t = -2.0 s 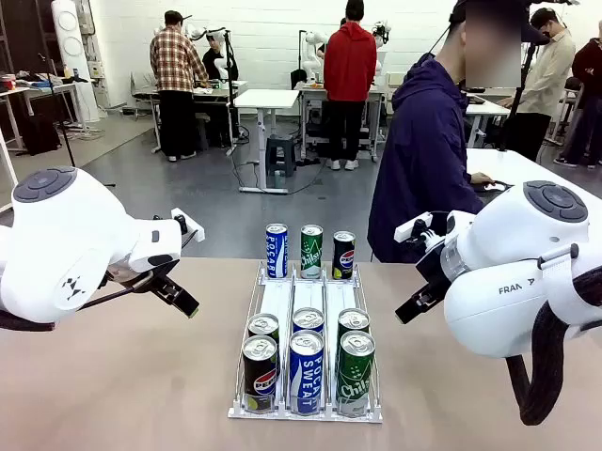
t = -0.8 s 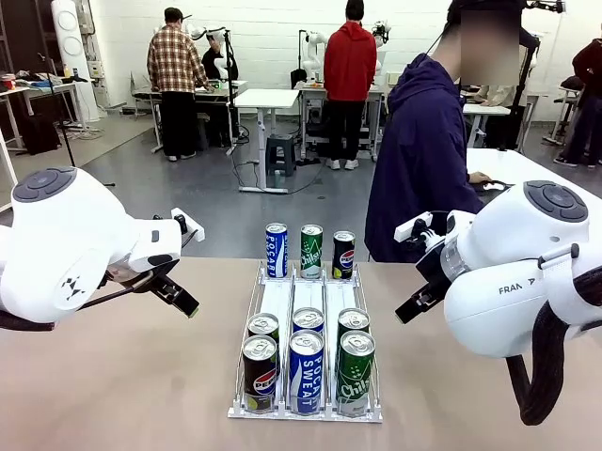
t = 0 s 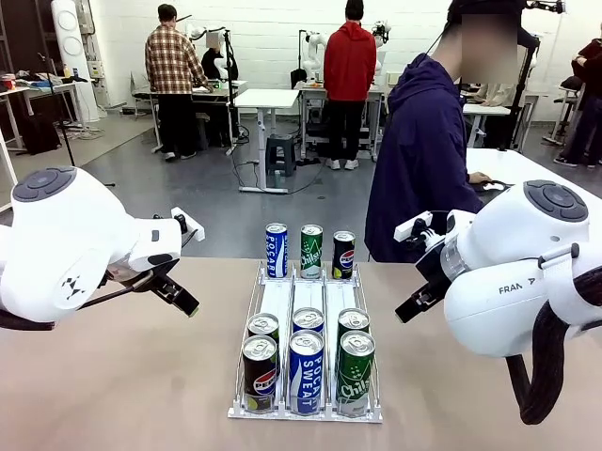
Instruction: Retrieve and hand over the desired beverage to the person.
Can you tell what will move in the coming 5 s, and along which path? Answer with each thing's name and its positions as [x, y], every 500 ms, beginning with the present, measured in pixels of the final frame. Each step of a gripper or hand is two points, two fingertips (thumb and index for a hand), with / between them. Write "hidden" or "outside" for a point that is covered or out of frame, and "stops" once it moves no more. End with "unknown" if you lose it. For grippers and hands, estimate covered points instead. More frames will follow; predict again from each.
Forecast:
black tray with handles: [530, 207] hidden [530, 207] [517, 200] [506, 198] [481, 196] [434, 192] [365, 191] [324, 190] [320, 195] [316, 185]
hand on the left: outside outside [552, 224]/[549, 230] [533, 211]/[535, 219] [507, 206]/[509, 215] [452, 198]/[451, 208] [381, 186]/[378, 194] [309, 178]/[305, 185] [267, 178]/[263, 188] [262, 182]/[258, 194] [255, 168]/[250, 179]
hand on the right: [489, 179]/[494, 183] outside [483, 179]/[491, 182] [478, 172]/[486, 176] [486, 171]/[494, 173] [493, 173]/[504, 175] [473, 181]/[483, 185] [422, 190]/[427, 197] [385, 188]/[392, 197] [387, 193]/[394, 203] [385, 183]/[392, 195]
robot's left gripper: [193, 312]/[164, 290] [178, 243]/[145, 221] [156, 208]/[122, 180] [154, 209]/[121, 181] [94, 182]/[84, 177] [31, 149]/[22, 158] stops
robot's right gripper: [432, 297]/[400, 318] [475, 235]/[437, 261] [515, 180]/[472, 210] [517, 178]/[474, 208] [570, 178]/[542, 179] outside outside outside stops

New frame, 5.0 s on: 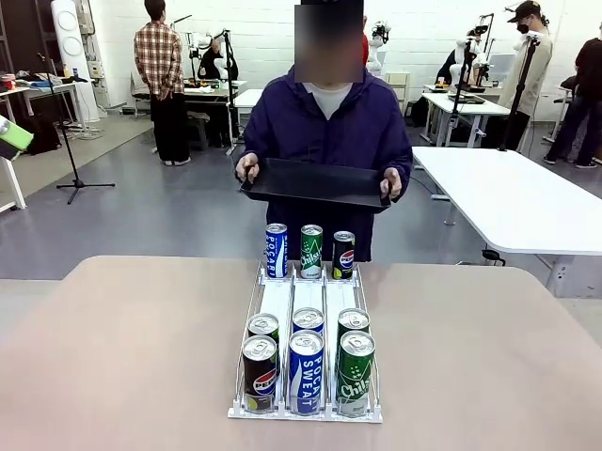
green Chilsung cider can: [311, 252] [311, 252] [311, 252] [311, 252] [311, 252] [311, 252] [311, 251] [312, 240] [313, 201] [311, 209] [310, 217]
black tray with handles: [316, 185] [298, 178] [302, 180] [306, 183] [308, 186] [308, 190] [306, 192] stops
hand on the left: [255, 168]/[250, 179] [232, 165]/[229, 177] [236, 168]/[233, 179] [239, 170]/[237, 182] [242, 173]/[241, 185] [242, 177]/[242, 190] [241, 179]/[242, 192] stops
hand on the right: [385, 183]/[392, 195] [368, 175]/[377, 185] [370, 177]/[379, 187] [372, 179]/[381, 190] [367, 184]/[376, 194] [333, 196]/[345, 204] [307, 223]/[321, 240] [307, 211]/[320, 231] [309, 172]/[322, 190] [308, 180]/[320, 197] [306, 188]/[319, 205]

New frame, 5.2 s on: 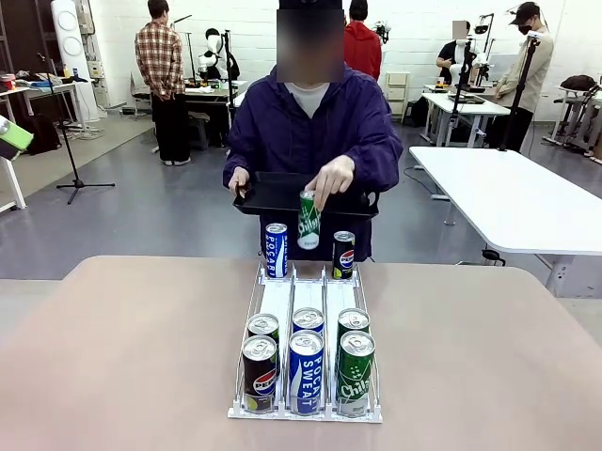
green Chilsung cider can: [309, 220] [309, 238] [309, 252] stops
hand on the left: [241, 181]/[242, 195] [240, 181]/[241, 195] [238, 182]/[239, 196] [233, 185]/[235, 199] [229, 188]/[231, 202] [229, 187]/[231, 201] [235, 182]/[237, 196] [241, 179]/[243, 193] stops
hand on the right: [306, 191]/[318, 209] [308, 197]/[324, 213] [315, 200]/[333, 216] [345, 192]/[352, 210] [361, 188]/[362, 207] [363, 186]/[363, 206] [369, 182]/[369, 202] [375, 181]/[375, 200] outside outside outside
robot's right gripper: outside outside outside outside [545, 194]/[520, 195] [465, 269]/[411, 272] [441, 277]/[388, 277] [441, 278]/[388, 279] [408, 320]/[352, 323] [395, 340]/[338, 339] [390, 346]/[334, 345]

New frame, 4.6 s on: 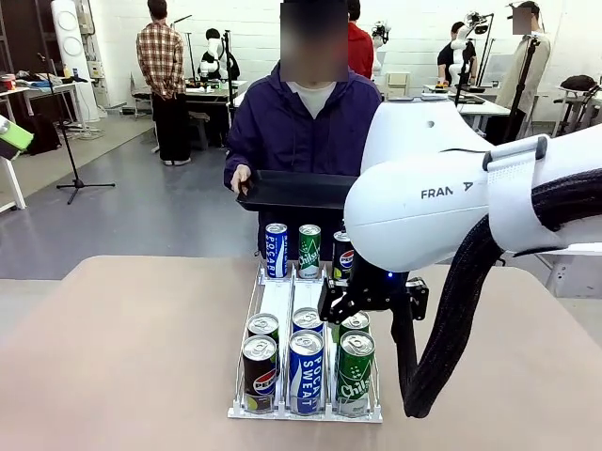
green Chilsung cider can: [355, 374] [356, 374] [357, 374] [357, 374] [360, 365] [363, 303] [366, 204] [360, 152] [357, 141] stops
green Chilsung cider can: [353, 348] [353, 348] [353, 348] [353, 348] [352, 349] [353, 358] [354, 371] stops
black tray with handles: [309, 193] [309, 193] [309, 193] [309, 193] [309, 193] [312, 191] [315, 188] [314, 186] [305, 203] [301, 225] [300, 230]
hand on the left: [243, 179]/[245, 193] [243, 179]/[245, 193] [243, 179]/[245, 193] [243, 179]/[245, 193] [243, 178]/[245, 192] [246, 175]/[247, 189] [251, 170]/[250, 186] [248, 165]/[246, 182] [225, 177]/[223, 199] [210, 196]/[209, 225] [207, 201]/[206, 232]
hand on the right: outside outside outside outside outside outside [391, 176]/[392, 195] [389, 170]/[387, 195] [390, 183]/[389, 213] [394, 199]/[392, 233] [394, 203]/[392, 237]
robot's right gripper: [393, 340]/[337, 339] [389, 347]/[334, 347] [385, 354]/[338, 354] [377, 353]/[343, 355] [377, 353]/[344, 355] [396, 301]/[357, 304] [396, 178]/[354, 180] [383, 126]/[348, 124] [378, 117]/[344, 114] stops

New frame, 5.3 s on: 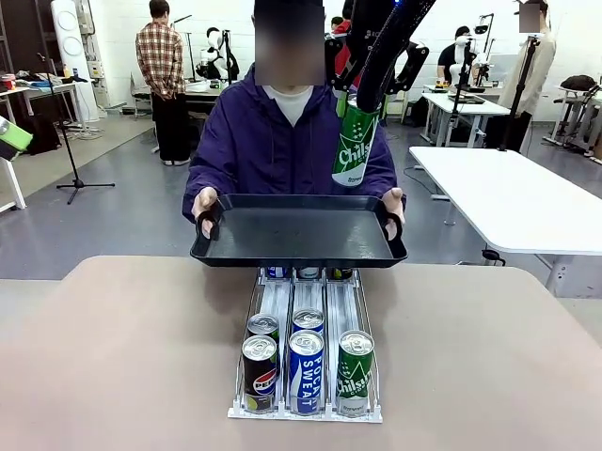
green Chilsung cider can: [356, 140] [356, 152] [356, 165] [354, 176] [353, 187] [351, 194] [349, 200] [349, 200] [350, 192] [350, 172] [354, 165]
black tray with handles: [299, 231] [302, 229] [304, 228] [304, 226] [302, 225] [302, 227] [301, 228] [302, 227] [304, 218] [309, 196] [318, 187]
hand on the left: [206, 202]/[206, 233] [211, 200]/[210, 230] [216, 198]/[215, 227] [216, 196]/[215, 222] [214, 195]/[214, 217] [214, 197]/[214, 219] [214, 199]/[214, 220] [215, 198]/[216, 219] [219, 189]/[219, 211] [229, 172]/[229, 193] [247, 168]/[246, 186]
hand on the right: [393, 203]/[391, 237] [397, 203]/[394, 237] [402, 204]/[397, 237] [401, 202]/[397, 235] [400, 200]/[396, 233] [399, 203]/[395, 236] [398, 206]/[394, 239] [399, 204]/[394, 238] [398, 197]/[394, 228] [389, 182]/[390, 204] [387, 178]/[390, 195]
robot's right gripper: [377, 118]/[343, 116] [377, 122]/[344, 120] [373, 144]/[344, 141] [377, 161]/[349, 159] [369, 169]/[342, 168] [364, 178]/[338, 177] [367, 175]/[333, 175] [371, 162]/[327, 160] [400, 79]/[348, 70] [454, 116]/[400, 105] [511, 187]/[455, 178]

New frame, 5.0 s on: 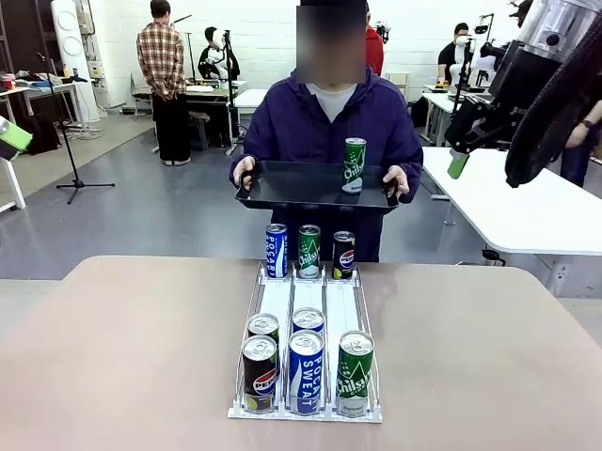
green Chilsung cider can: [354, 165] [348, 170] [342, 174] [337, 178] [336, 179] [335, 180] stops
black Pepsi can: [343, 256] [343, 256] [343, 256] [343, 256] [343, 256] [343, 256] [344, 249] [346, 213] [348, 178] [349, 175] [346, 214]
black tray with handles: [318, 187] [314, 190] [309, 194] [305, 197] [303, 198] [302, 200] stops
hand on the left: [247, 168]/[246, 186] [248, 174]/[244, 190] [249, 180]/[242, 194] [249, 184]/[240, 198] [249, 186]/[238, 199] [248, 188]/[237, 201] stops
hand on the right: [387, 178]/[390, 195] [384, 181]/[387, 197] [382, 184]/[383, 200] [377, 189]/[378, 205] [360, 206]/[370, 222] [344, 222]/[361, 238] [332, 227]/[355, 244] [335, 188]/[358, 208] [338, 149]/[361, 171] [339, 147]/[362, 168] [337, 187]/[357, 209]
robot's right gripper: [511, 187]/[455, 178] [511, 187]/[456, 178] [511, 187]/[455, 178] [590, 182]/[558, 181] outside outside stops

